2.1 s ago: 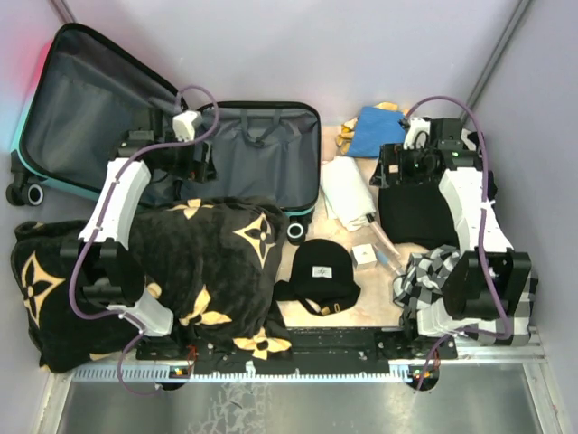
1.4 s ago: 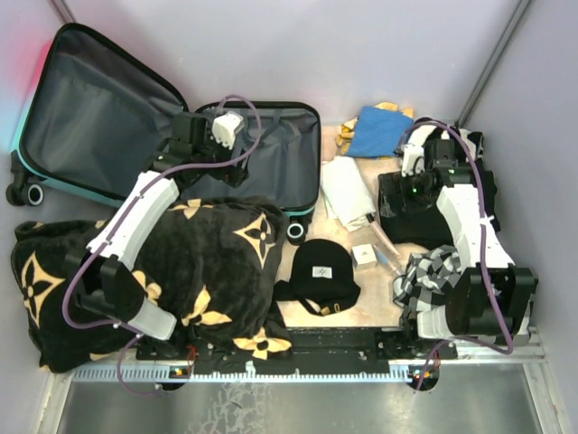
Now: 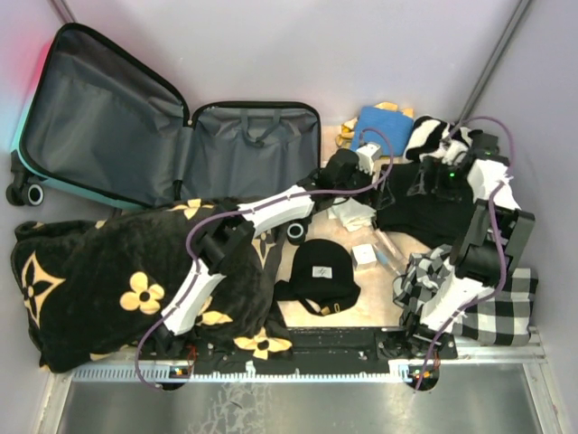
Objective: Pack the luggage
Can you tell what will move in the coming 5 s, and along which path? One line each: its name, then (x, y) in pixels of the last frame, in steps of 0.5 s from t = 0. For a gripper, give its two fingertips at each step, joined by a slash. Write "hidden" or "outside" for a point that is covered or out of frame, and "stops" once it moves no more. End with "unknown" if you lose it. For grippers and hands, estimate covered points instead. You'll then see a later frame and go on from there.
black folded garment: (432, 203) (432, 203) (432, 203) (431, 203) (425, 202) (415, 200) (415, 200) (412, 200) (410, 199) (413, 184) (411, 147)
robot's left gripper: (376, 191)/(394, 201) (367, 204)/(387, 211) (355, 200)/(375, 208) (375, 196)/(395, 204) (368, 202)/(389, 209) (359, 200)/(382, 203) (359, 203)/(381, 205) (364, 204)/(385, 206) (378, 202)/(379, 202) (384, 189)/(384, 189) (390, 158)/(390, 158)
robot's right gripper: (409, 195)/(431, 200) (437, 204)/(458, 212) (427, 211)/(449, 217) (455, 210)/(483, 214) (431, 213)/(456, 215) (455, 207)/(483, 212) (446, 209)/(471, 216) (433, 211)/(458, 214) (444, 211)/(445, 211) (451, 194)/(455, 194) (466, 156)/(470, 157)

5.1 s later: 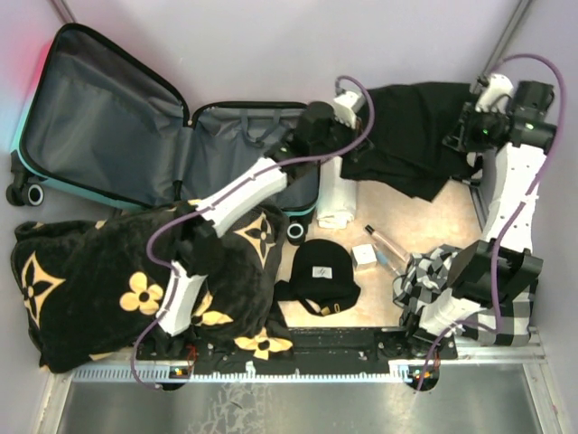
black folded garment: (411, 137) (313, 133) (250, 137) (256, 151) (257, 149) (258, 146) (258, 146) (256, 147) stops
robot's left gripper: (372, 144)/(372, 144) (268, 118)/(268, 118) (215, 143)/(215, 143) (230, 156)/(230, 156) (232, 150)/(233, 150) (209, 143)/(232, 143) (194, 116)/(218, 119) (204, 126)/(226, 129) (213, 130)/(229, 132) (208, 130)/(230, 133) (200, 103)/(225, 111)
robot's right gripper: (446, 141)/(450, 141) (341, 116)/(344, 115) (281, 145)/(284, 144) (294, 156)/(297, 155) (294, 149)/(303, 145) (296, 137)/(321, 126) (295, 105)/(310, 99) (294, 131)/(304, 127) (293, 139)/(301, 136) (280, 151)/(300, 140) (295, 138)/(319, 123)

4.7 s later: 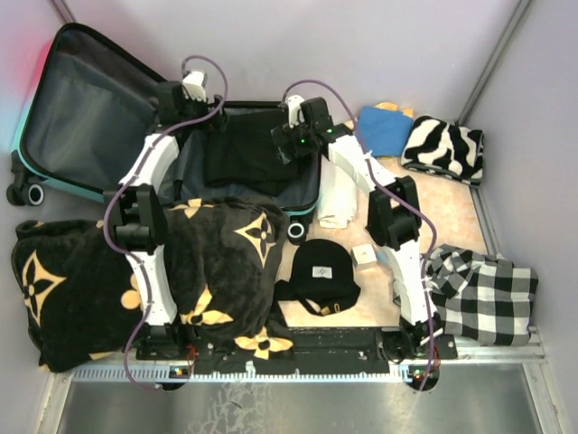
white rolled towel: (338, 192) (338, 192) (338, 192) (338, 192) (340, 192) (355, 190) (355, 190) (355, 190) (372, 189) (377, 188) (381, 180)
robot's left gripper: (203, 113)/(227, 118) (212, 123)/(233, 135) (236, 153)/(254, 167) (227, 150)/(246, 165) (225, 150)/(245, 165) (227, 156)/(246, 171) (227, 156)/(246, 170) (224, 158)/(244, 173) (223, 159)/(243, 174) (223, 158)/(243, 173) (221, 152)/(242, 166)
robot's right gripper: (279, 156)/(302, 143) (331, 142)/(355, 130) (359, 178)/(383, 179) (348, 183)/(362, 185) (338, 197)/(349, 196) (373, 180)/(395, 170) (338, 194)/(364, 183) (338, 203)/(361, 193) (365, 204)/(388, 189) (361, 203)/(382, 189) (382, 185)/(383, 184)

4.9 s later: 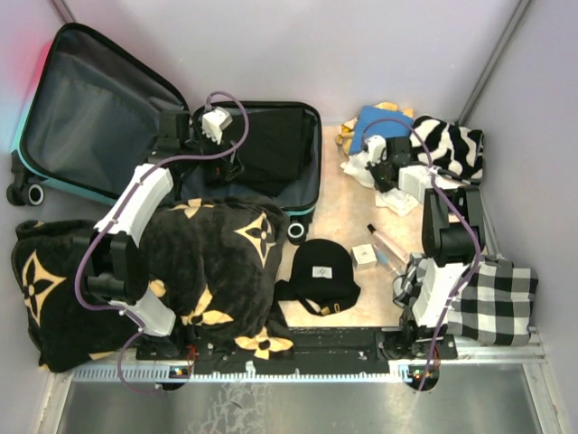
white rolled towel: (382, 183) (378, 166) (300, 140) (279, 172) (271, 188) stops
zebra-striped folded cloth: (443, 150) (443, 150) (443, 150) (443, 150) (443, 150) (443, 150) (443, 150) (443, 150) (443, 150) (443, 150) (424, 170)
robot's left gripper: (222, 153)/(242, 167) (216, 151)/(238, 163) (205, 149)/(227, 156) (189, 148)/(213, 153) (189, 150)/(213, 155) (198, 152)/(218, 160) (241, 180)/(250, 186) (241, 193)/(253, 201) (227, 167)/(246, 179) (220, 154)/(241, 168) (221, 153)/(241, 168)
robot's right gripper: (380, 186)/(382, 185) (379, 165)/(380, 164) (311, 138)/(313, 135) (274, 174)/(275, 171) (279, 195)/(279, 193) (272, 195)/(279, 182) (298, 181)/(308, 170) (357, 175)/(377, 165) (374, 149)/(398, 140) (405, 152)/(431, 144) (406, 167)/(429, 164)

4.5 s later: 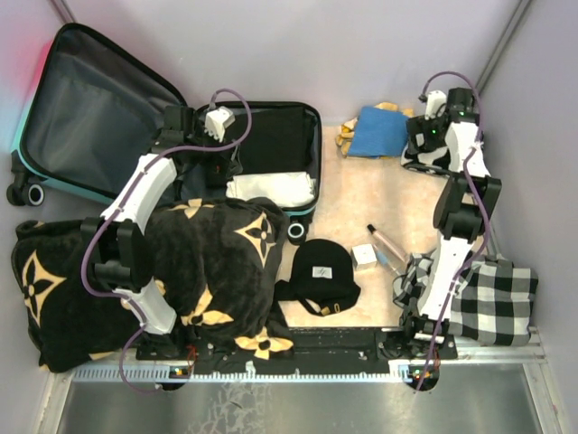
zebra-striped folded cloth: (443, 150) (423, 171) (403, 192) (380, 205) (380, 205) (380, 205) (380, 205) (380, 205) (384, 207) (390, 205) (393, 188)
robot's left gripper: (220, 154)/(241, 168) (221, 153)/(241, 167) (223, 150)/(243, 165) (247, 148)/(264, 164) (278, 154)/(293, 172) (279, 158)/(294, 176) (279, 159)/(293, 177) (314, 173)/(326, 193) (348, 192)/(366, 204) (352, 203)/(364, 208) (369, 185)/(369, 185)
robot's right gripper: (407, 151)/(434, 145) (406, 169)/(429, 166) (394, 211)/(413, 210) (349, 221)/(367, 216) (401, 198)/(428, 205) (405, 213)/(429, 226) (397, 206)/(418, 219) (404, 213)/(410, 217) (416, 220)/(418, 221) (416, 220)/(418, 221) (429, 196)/(431, 197)

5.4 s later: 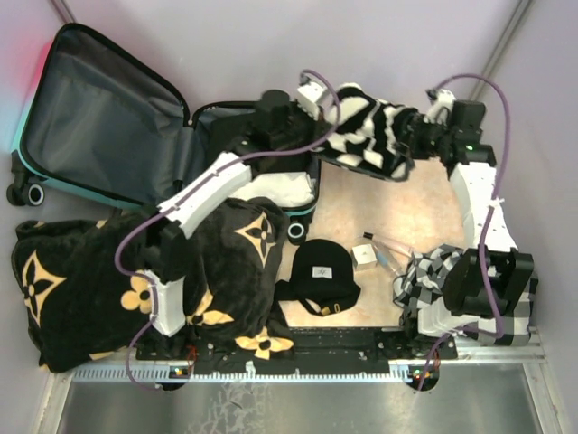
zebra-striped folded cloth: (368, 134) (295, 120) (246, 126) (233, 139) stops
robot's left gripper: (332, 126)/(332, 126) (257, 120)/(257, 120) (202, 124)/(202, 124) (189, 140)/(207, 142) (180, 113)/(203, 119) (199, 118)/(212, 121) (200, 124)/(221, 129) (193, 107)/(217, 116) (194, 106)/(218, 120) (223, 112)/(244, 129) (224, 112)/(245, 128)
robot's right gripper: (396, 147)/(398, 147) (318, 119)/(320, 119) (265, 127)/(267, 126) (252, 145)/(268, 138) (259, 129)/(283, 118) (238, 121)/(247, 115) (246, 141)/(263, 133) (252, 136)/(274, 120) (336, 147)/(361, 133) (435, 236)/(464, 227) (438, 297)/(460, 292)

